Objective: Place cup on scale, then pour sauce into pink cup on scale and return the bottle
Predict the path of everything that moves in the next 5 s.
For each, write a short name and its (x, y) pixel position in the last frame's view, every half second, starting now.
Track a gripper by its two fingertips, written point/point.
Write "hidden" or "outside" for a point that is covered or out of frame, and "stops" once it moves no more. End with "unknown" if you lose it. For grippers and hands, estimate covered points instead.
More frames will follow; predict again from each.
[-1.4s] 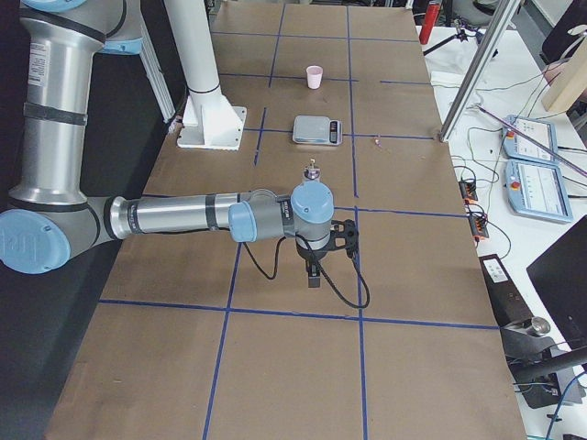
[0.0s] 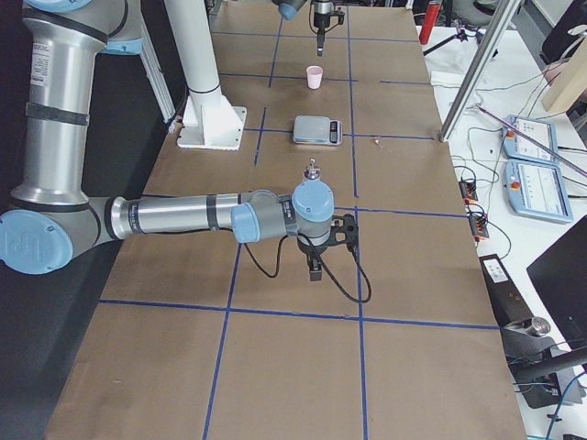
pink cup: (314, 77) (314, 77) (314, 77) (314, 77) (318, 78) (315, 93) (313, 104) (313, 111) (313, 117) stops
robot's left gripper: (321, 51)/(320, 57) (319, 60)/(318, 67) (317, 67)/(316, 73) (315, 73)/(315, 74) (319, 73)/(319, 73) (316, 87)/(316, 88) (314, 103)/(314, 103) (313, 110)/(313, 110) (314, 112)/(314, 112) (314, 112)/(314, 113) (314, 104)/(314, 111)
robot's right gripper: (311, 244)/(314, 274) (311, 244)/(314, 274) (311, 244)/(314, 274) (311, 244)/(314, 274) (311, 243)/(315, 273) (311, 236)/(315, 266) (310, 227)/(315, 256) (310, 222)/(316, 252) (310, 222)/(316, 251) (309, 223)/(315, 252) (310, 216)/(317, 244)

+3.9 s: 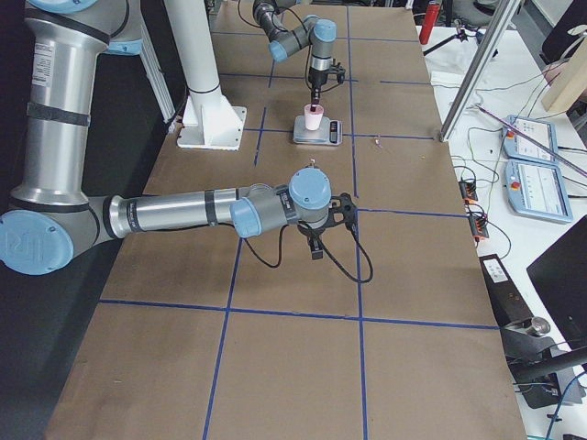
robot's left gripper: (313, 112)/(313, 112) (314, 112)/(314, 113) (314, 106)/(314, 112) (317, 93)/(317, 100) (330, 73)/(331, 79) (334, 62)/(332, 69) (337, 53)/(333, 61) (345, 36)/(340, 45) (348, 31)/(342, 41) stops
robot's right gripper: (310, 222)/(316, 251) (309, 223)/(315, 252) (310, 218)/(317, 245) (305, 203)/(313, 230) (296, 187)/(301, 213) (284, 179)/(287, 201) (282, 175)/(285, 195) (290, 180)/(293, 199) (294, 182)/(296, 200) (296, 182)/(299, 200) (298, 182)/(301, 200)

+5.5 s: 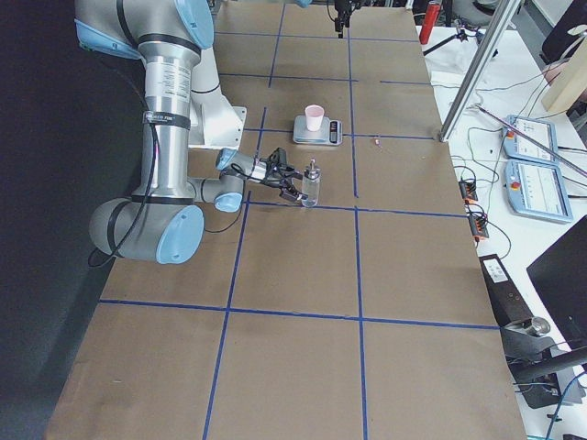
clear glass sauce bottle: (311, 186) (311, 186) (311, 186) (311, 186) (312, 184) (314, 180) (317, 165) (320, 151) (322, 138) (324, 125) (324, 121)
robot's left gripper: (348, 28)/(341, 39) (348, 27)/(342, 37) (348, 26)/(342, 36) (349, 25)/(343, 35) (350, 22)/(344, 32) (350, 21)/(344, 31) (352, 17)/(346, 27) stops
robot's right gripper: (305, 180)/(307, 198) (310, 181)/(312, 199) (313, 181)/(315, 199) (314, 185)/(316, 202) (316, 184)/(318, 200) (318, 185)/(320, 197) (323, 172)/(325, 183) (327, 146)/(330, 157) (327, 139)/(330, 147) (328, 133)/(331, 140) (327, 134)/(330, 139)

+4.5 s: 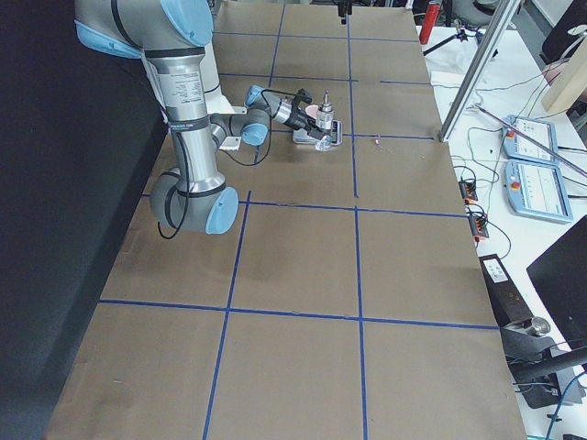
robot's right gripper: (328, 133)/(331, 140) (327, 134)/(330, 139) (328, 131)/(331, 133) (326, 135)/(330, 132) (322, 139)/(327, 132) (323, 140)/(328, 129) (325, 140)/(331, 127) (329, 137)/(335, 124) (330, 136)/(336, 121) stops

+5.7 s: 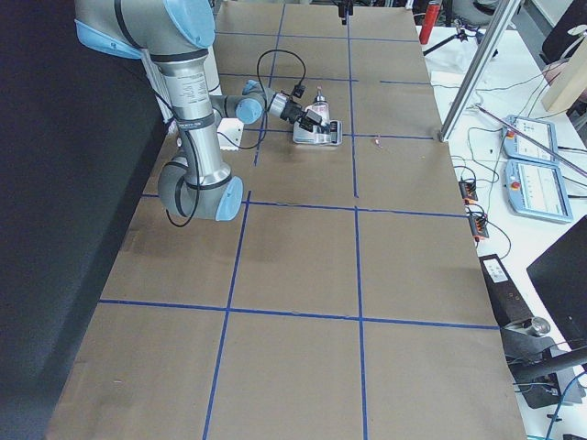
clear glass sauce bottle: (319, 117) (316, 133) (314, 148) (311, 162) (309, 176) (306, 182) stops
robot's right gripper: (326, 134)/(330, 130) (324, 136)/(324, 143) (320, 159)/(318, 170) (316, 181)/(314, 194) (316, 185)/(313, 198) (313, 184)/(311, 197) (311, 185)/(309, 197) (308, 182)/(306, 199) (304, 181)/(302, 198) (294, 180)/(293, 198) (284, 186)/(283, 204)

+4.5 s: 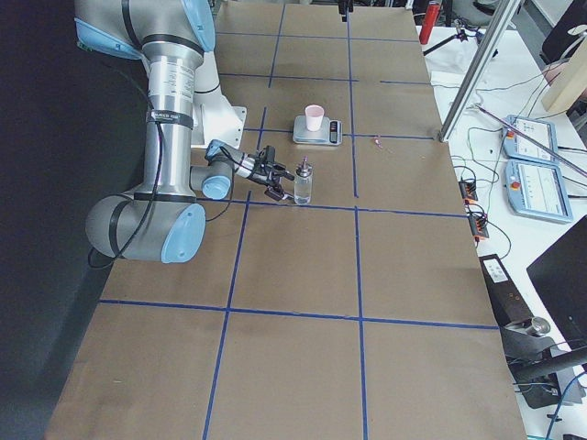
robot's left gripper: (351, 13)/(345, 22) (351, 12)/(345, 21) (351, 12)/(345, 21) (351, 13)/(345, 22) (352, 15)/(345, 23) (356, 0)/(349, 7) outside outside outside stops
robot's right gripper: (295, 180)/(293, 198) (284, 185)/(283, 203) (276, 206)/(275, 226) (280, 226)/(281, 247) (294, 235)/(298, 258) (314, 242)/(321, 266) (322, 241)/(329, 267) (323, 244)/(327, 273) (318, 268)/(321, 298) stops

